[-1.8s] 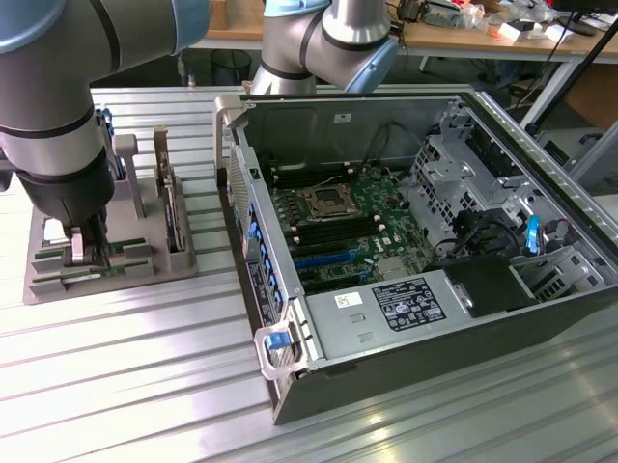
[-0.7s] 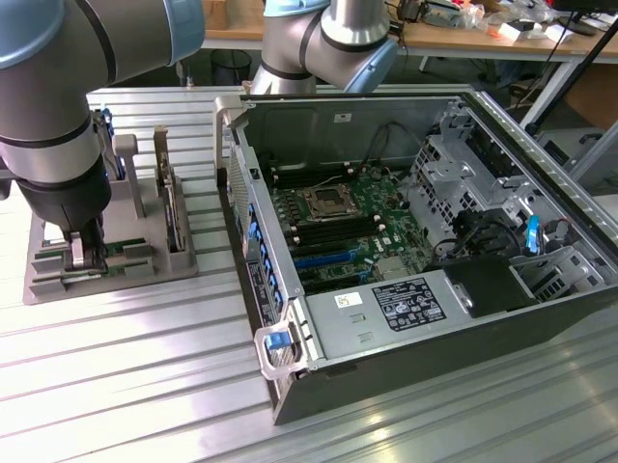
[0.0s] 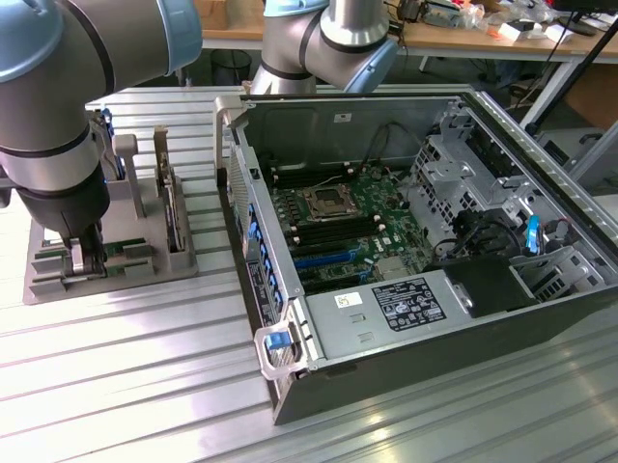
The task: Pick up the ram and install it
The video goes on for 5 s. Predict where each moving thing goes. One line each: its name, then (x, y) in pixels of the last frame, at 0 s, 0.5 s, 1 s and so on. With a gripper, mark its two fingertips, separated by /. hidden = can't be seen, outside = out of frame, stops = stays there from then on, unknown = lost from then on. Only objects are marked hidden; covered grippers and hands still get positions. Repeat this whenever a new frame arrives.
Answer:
gripper: (98, 263)/(98, 276) (98, 264)/(99, 277) (98, 265)/(98, 276) (98, 270)/(98, 271) (98, 270)/(98, 271) (98, 269)/(98, 271) (98, 269)/(98, 270) (97, 267)/(97, 268) (96, 265)/(96, 267) (95, 262)/(95, 264) (93, 258)/(93, 259)

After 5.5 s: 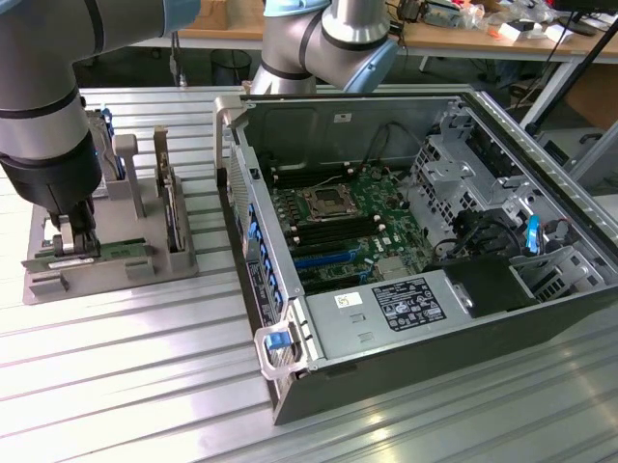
green RAM stick: (84, 258) (82, 254) (79, 249) (77, 245) (75, 241) (73, 237) (71, 232) (68, 228) (66, 224) (63, 218) (58, 209)
gripper: (91, 253)/(91, 254) (88, 248)/(89, 249) (87, 244)/(87, 245) (85, 240)/(85, 241) (84, 237)/(84, 238) (81, 232)/(81, 234) (79, 227)/(79, 228) (77, 222)/(77, 223) (75, 217)/(75, 219) (72, 210)/(72, 212) (68, 201)/(68, 203)

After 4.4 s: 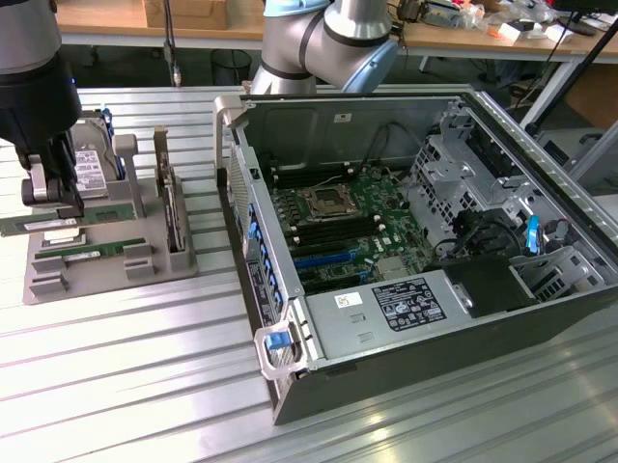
green RAM stick: (64, 220) (59, 211) (55, 203) (52, 196) (49, 191) (46, 185) (43, 179) (40, 173) (37, 167) (36, 162) (32, 154)
gripper: (72, 212)/(72, 213) (68, 203)/(68, 204) (66, 197)/(66, 198) (62, 190)/(62, 191) (60, 183)/(60, 185) (57, 178)/(57, 179) (54, 172)/(54, 173) (51, 164)/(51, 165) (48, 157)/(48, 159) (46, 152)/(46, 154) (43, 146)/(43, 148)

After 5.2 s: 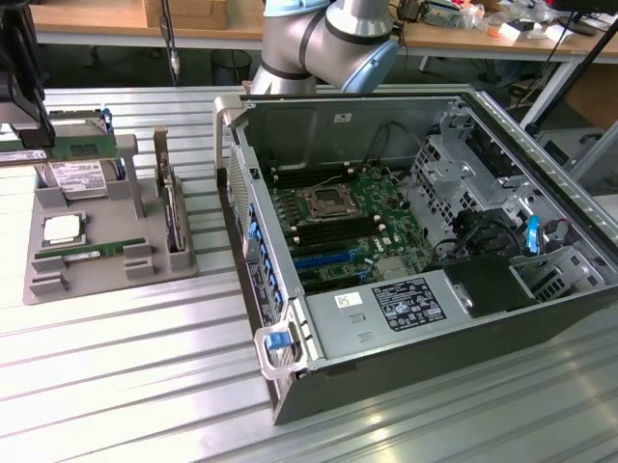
green RAM stick: (31, 151) (28, 145) (26, 140) (28, 138) (34, 138) (43, 137) (52, 136) (60, 136) (66, 136) (72, 135) (78, 135)
gripper: (42, 143)/(41, 144) (39, 136)/(39, 138) (36, 129)/(35, 130) (36, 129)/(36, 130) (45, 129)/(45, 130) (52, 128)/(52, 130) (62, 128)/(62, 129) (72, 127)/(72, 129) (77, 127)/(77, 128) (84, 127)/(84, 128) (90, 127)/(90, 128)

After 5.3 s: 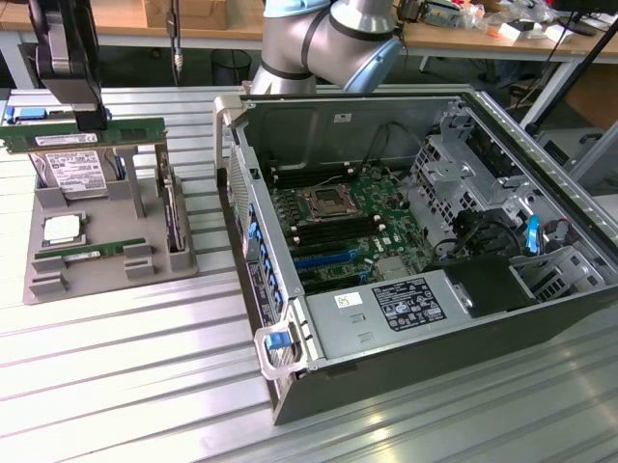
green RAM stick: (82, 135) (90, 134) (101, 134) (112, 133) (124, 132) (132, 132) (139, 132) (150, 131) (159, 131) (168, 130) (176, 130)
gripper: (93, 126)/(93, 128) (103, 126)/(103, 127) (113, 125)/(113, 127) (124, 125)/(124, 126) (136, 124)/(136, 126) (144, 124)/(144, 125) (150, 124)/(150, 125) (160, 123)/(160, 124) (171, 123)/(171, 124) (178, 122)/(178, 124) (187, 122)/(187, 123)

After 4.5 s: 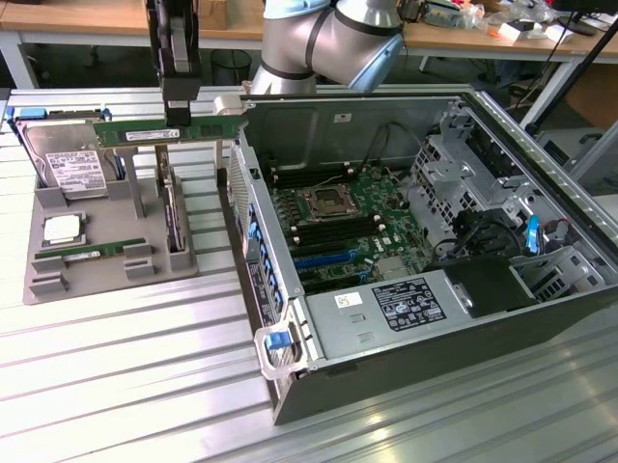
green RAM stick: (168, 130) (176, 130) (188, 130) (197, 129) (204, 129) (212, 129) (221, 128) (229, 127) (237, 127) (246, 127) (254, 126)
gripper: (178, 122)/(178, 124) (187, 122)/(187, 123) (198, 121)/(198, 123) (207, 121)/(208, 122) (215, 121)/(215, 122) (222, 120)/(223, 121) (230, 120)/(231, 121) (238, 120)/(239, 121) (246, 119)/(247, 120) (256, 119)/(257, 120) (263, 119)/(263, 120)

